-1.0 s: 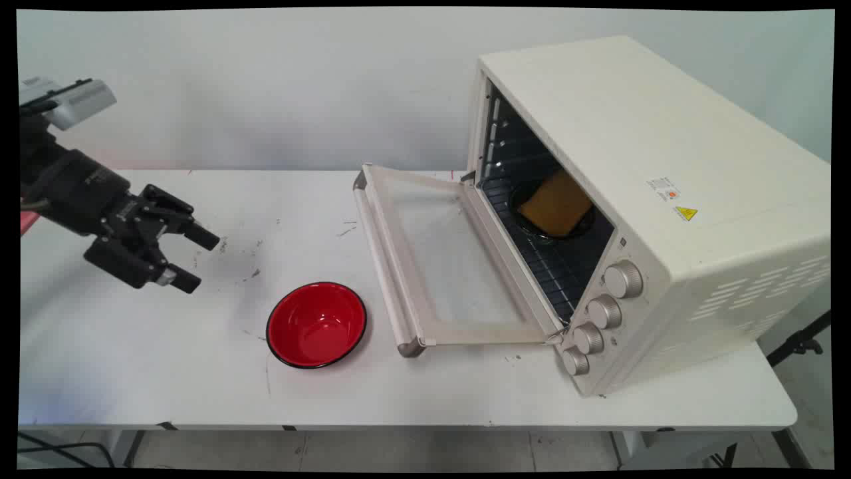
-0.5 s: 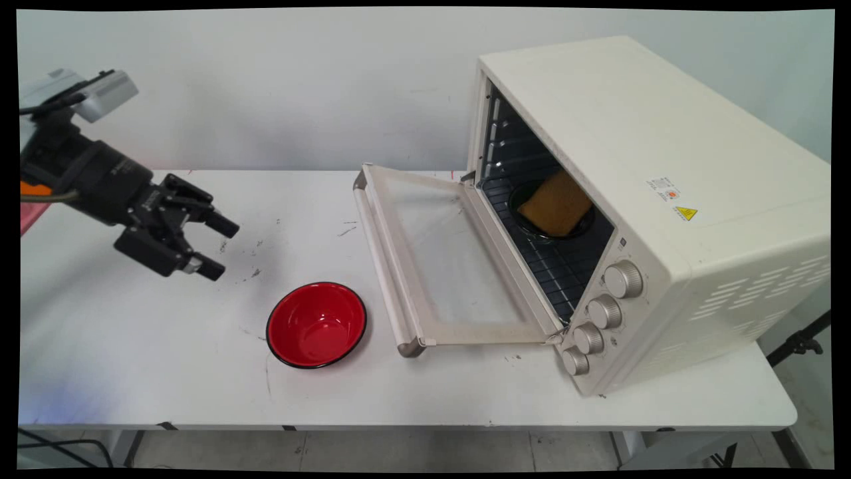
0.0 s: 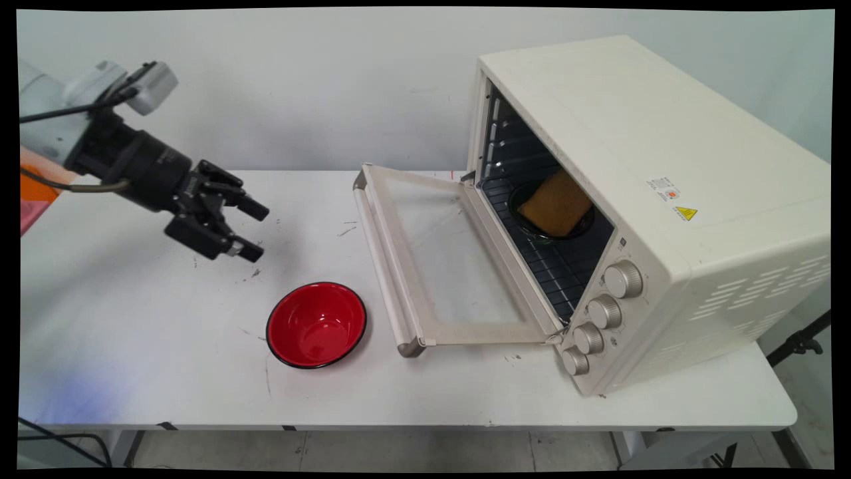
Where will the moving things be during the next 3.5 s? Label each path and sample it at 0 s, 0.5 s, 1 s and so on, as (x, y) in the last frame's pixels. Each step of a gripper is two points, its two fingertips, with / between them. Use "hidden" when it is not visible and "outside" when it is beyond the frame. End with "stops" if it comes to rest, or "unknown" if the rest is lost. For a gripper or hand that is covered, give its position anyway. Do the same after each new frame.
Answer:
black robot gripper: (265, 214)/(259, 255) (293, 209)/(296, 247) (322, 228)/(325, 247) (342, 242)/(342, 253) (361, 251)/(359, 257) (379, 247)/(377, 253) (394, 232)/(392, 238) (400, 222)/(399, 229)

